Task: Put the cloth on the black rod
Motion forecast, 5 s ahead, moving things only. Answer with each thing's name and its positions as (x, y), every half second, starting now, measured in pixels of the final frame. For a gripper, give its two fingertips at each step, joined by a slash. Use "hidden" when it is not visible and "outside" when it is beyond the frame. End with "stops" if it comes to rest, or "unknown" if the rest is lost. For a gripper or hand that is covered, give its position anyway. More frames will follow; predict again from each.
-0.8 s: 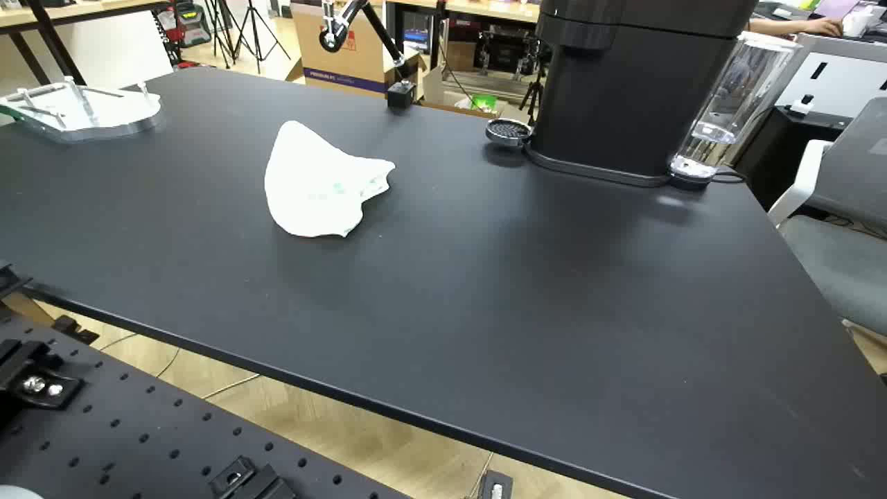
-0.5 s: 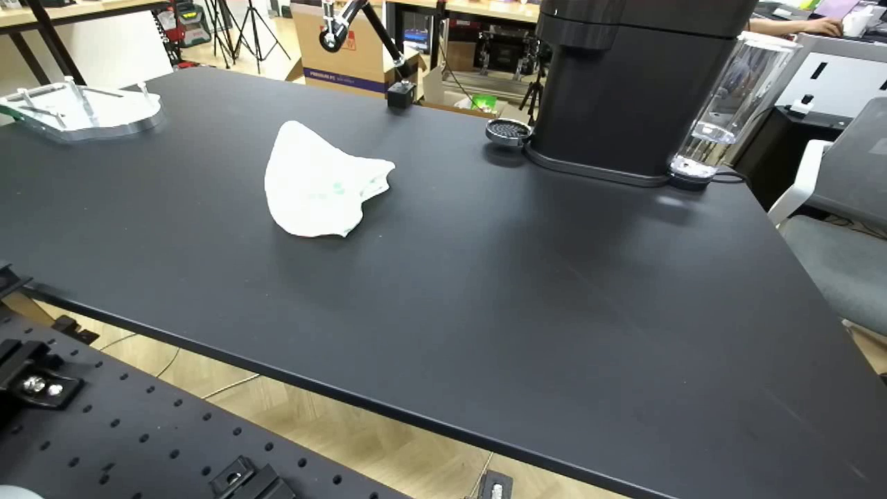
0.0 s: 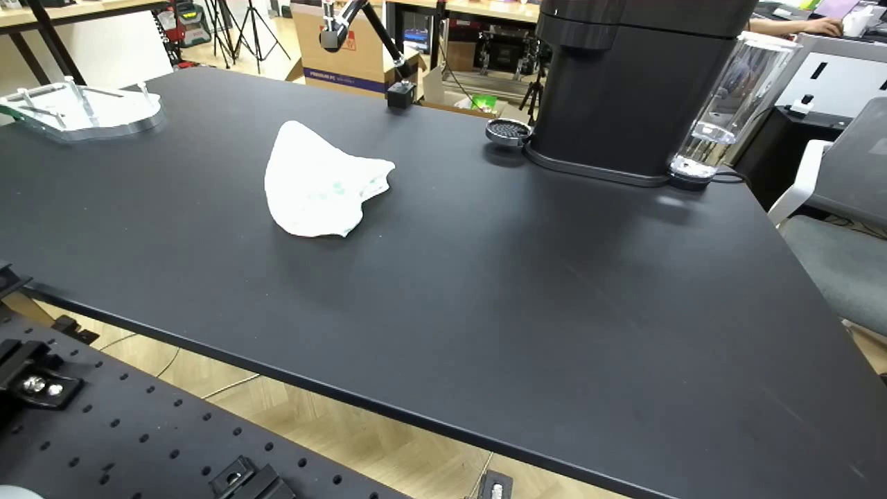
gripper: outside outside (401, 95)/(311, 84) (372, 166)/(295, 153) (360, 199)/(285, 190) (337, 218)/(262, 215) (340, 220)/(266, 218) (344, 214)/(271, 214) (372, 162)/(310, 181) (331, 172)/(289, 185) (318, 176)/(307, 179)

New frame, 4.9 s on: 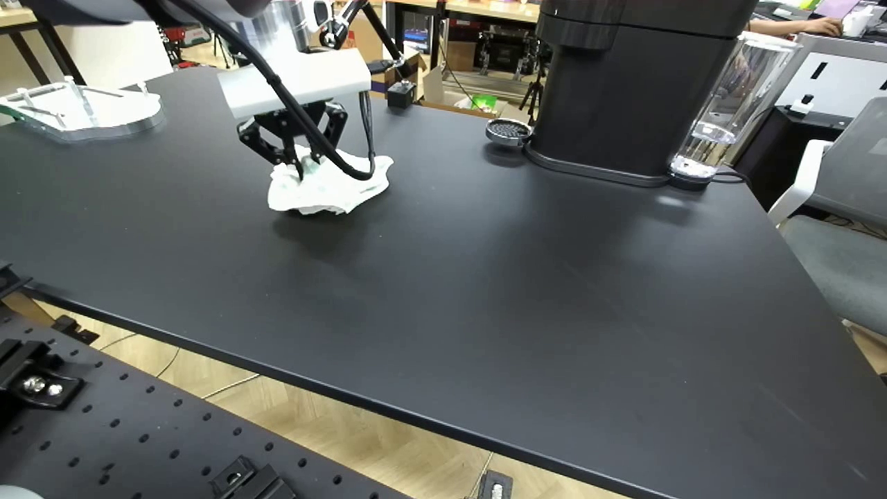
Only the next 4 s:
white cloth with green pattern: (327, 182) (313, 143) (299, 104) (310, 73) (325, 43) (341, 16) (358, 21) (355, 34) (346, 57)
gripper: (320, 176)/(305, 181) (299, 157)/(297, 157) (278, 57)/(276, 58) outside outside outside outside (391, 12)/(389, 13) (405, 0)/(373, 14)

